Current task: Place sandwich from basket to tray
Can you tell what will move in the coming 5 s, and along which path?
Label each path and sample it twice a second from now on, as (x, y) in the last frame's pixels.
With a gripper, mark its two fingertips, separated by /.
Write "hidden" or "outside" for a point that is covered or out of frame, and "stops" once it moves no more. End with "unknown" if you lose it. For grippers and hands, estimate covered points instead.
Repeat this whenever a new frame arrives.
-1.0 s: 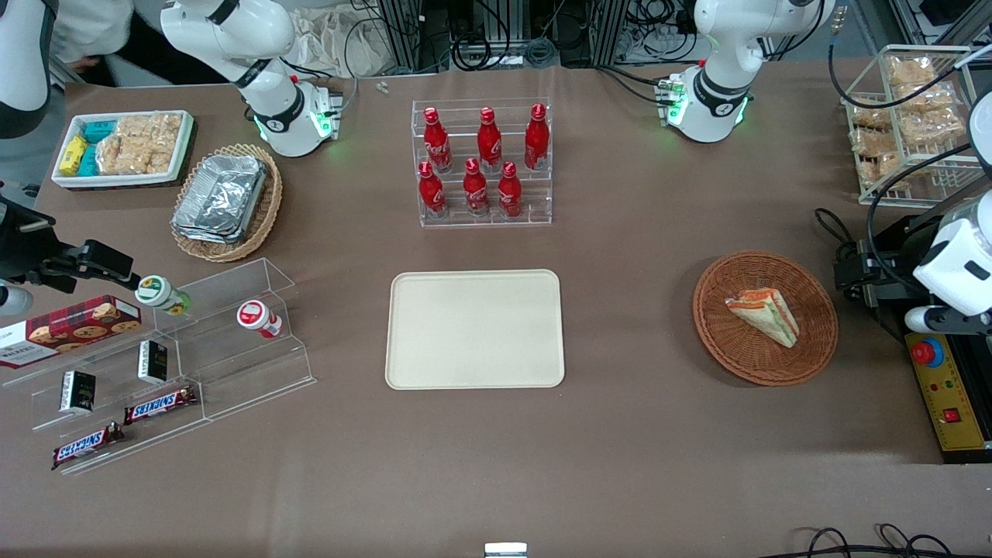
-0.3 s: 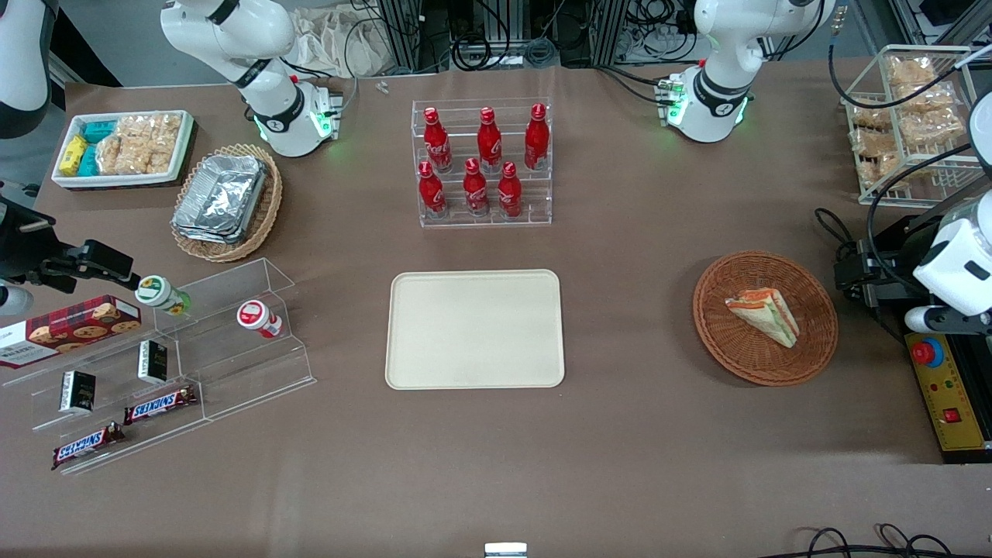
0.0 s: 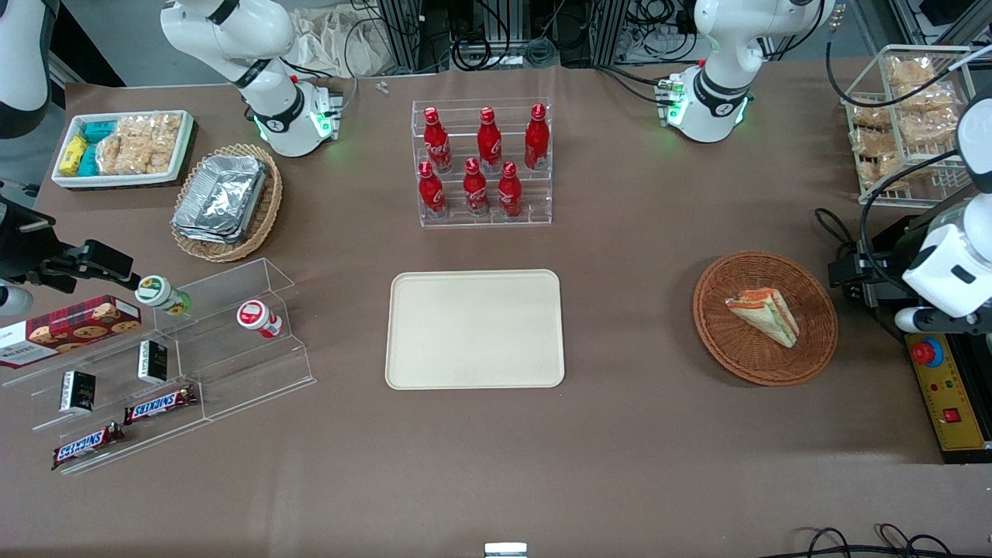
wrapped triangular sandwich: (766, 315) (766, 315) (766, 315) (766, 315) (766, 314) (775, 306) (802, 291) (749, 280) (671, 285) (614, 303) (558, 321)
gripper: (831, 284)/(891, 283) (802, 280)/(853, 269) (775, 293)/(816, 273) (764, 314)/(795, 288) (755, 322)/(782, 295) (766, 310)/(777, 299) (819, 284)/(825, 278) (771, 277)/(780, 272) (626, 266)/(636, 265) (539, 293)/(548, 293) (535, 312)/(543, 313)

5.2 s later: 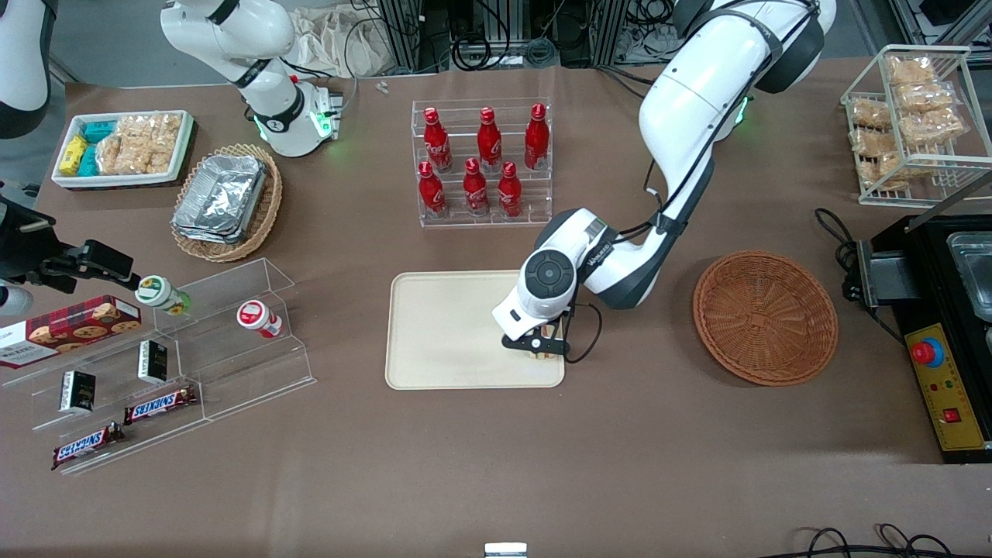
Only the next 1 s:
gripper: (533, 315)/(542, 316) (525, 311)/(562, 315) (616, 286)/(670, 280)

